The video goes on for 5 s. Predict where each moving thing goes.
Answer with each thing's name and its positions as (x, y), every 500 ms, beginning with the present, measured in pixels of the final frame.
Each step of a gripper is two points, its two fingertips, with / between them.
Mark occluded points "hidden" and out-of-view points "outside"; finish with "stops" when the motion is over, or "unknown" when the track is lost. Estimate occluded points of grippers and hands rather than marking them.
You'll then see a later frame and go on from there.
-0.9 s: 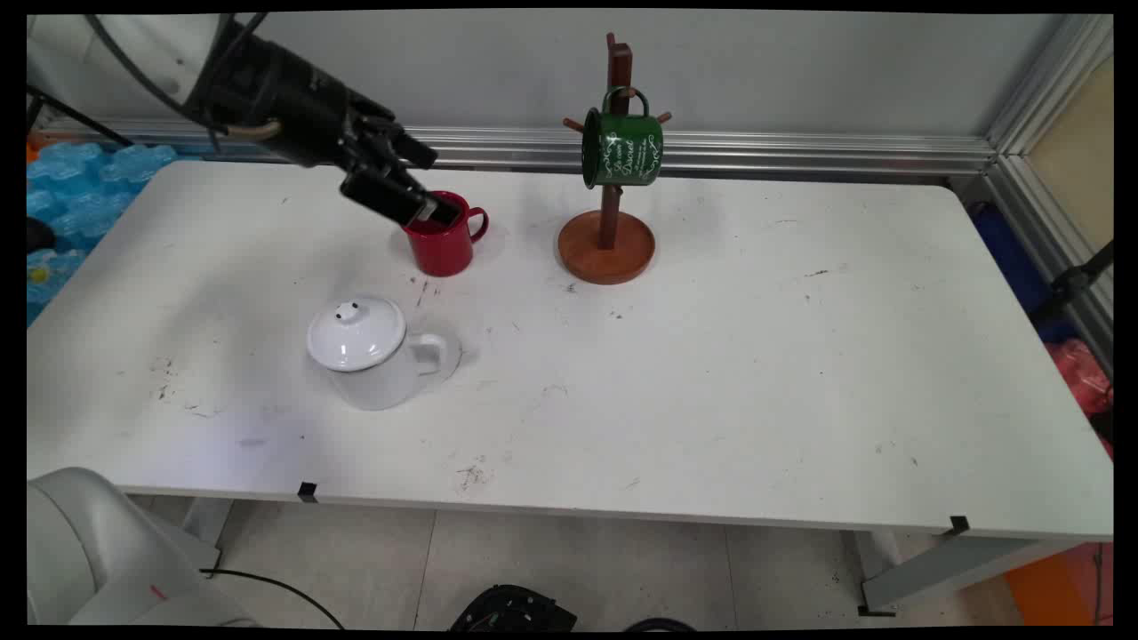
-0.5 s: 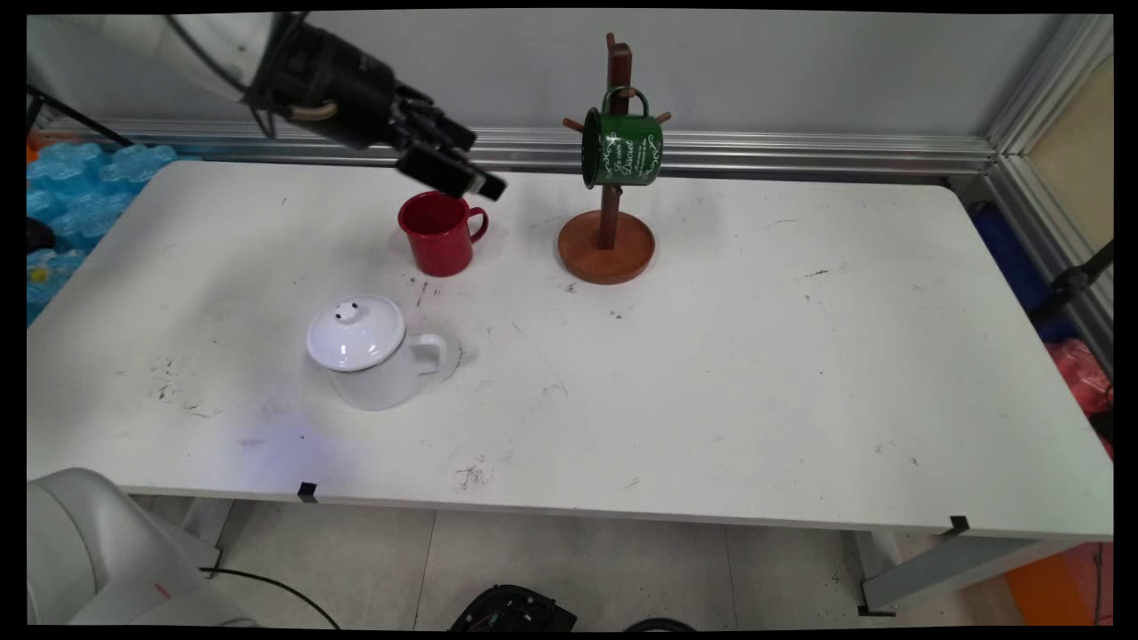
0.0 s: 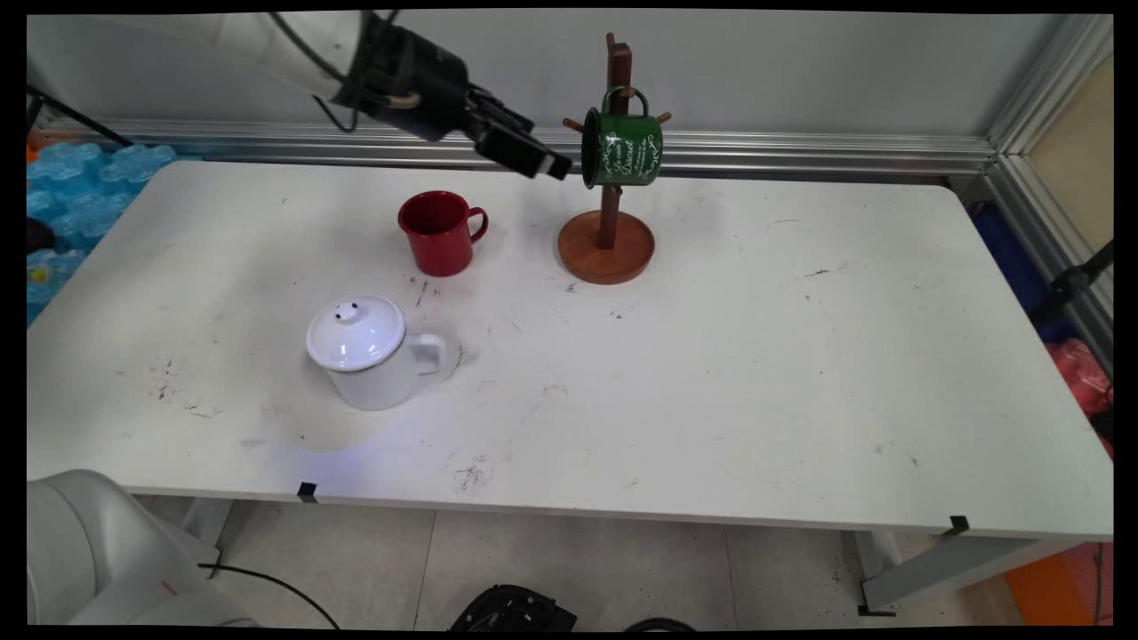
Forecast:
green patterned mug: (622, 146) (622, 146) (622, 146) (622, 146) (615, 141) (615, 142) (631, 135) (648, 127) (656, 126) (620, 153) (584, 194)
robot gripper: (564, 169)/(530, 126) (600, 167)/(566, 128) (632, 171)/(598, 136) (646, 174)/(614, 141) (636, 166)/(623, 152) (635, 165)/(628, 156) (652, 155)/(645, 146) (668, 146)/(661, 137) (674, 149)/(667, 140) (636, 181)/(632, 172) (593, 227)/(591, 218)

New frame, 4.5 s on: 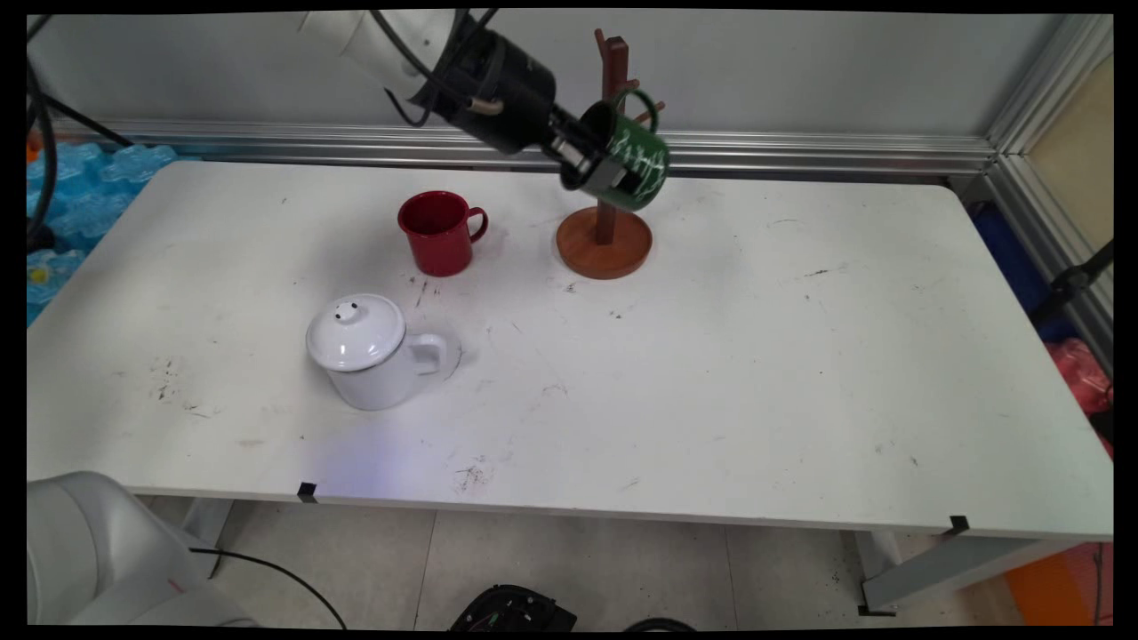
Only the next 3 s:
green patterned mug: (617, 155) (581, 196) (545, 238) (529, 273) (523, 297) (523, 314) (523, 327)
robot gripper: (633, 183)/(629, 174) (591, 230)/(588, 221) (548, 277)/(546, 268) (529, 312)/(529, 304) (526, 338)/(526, 329) (530, 354)/(530, 346) (534, 364)/(533, 355)

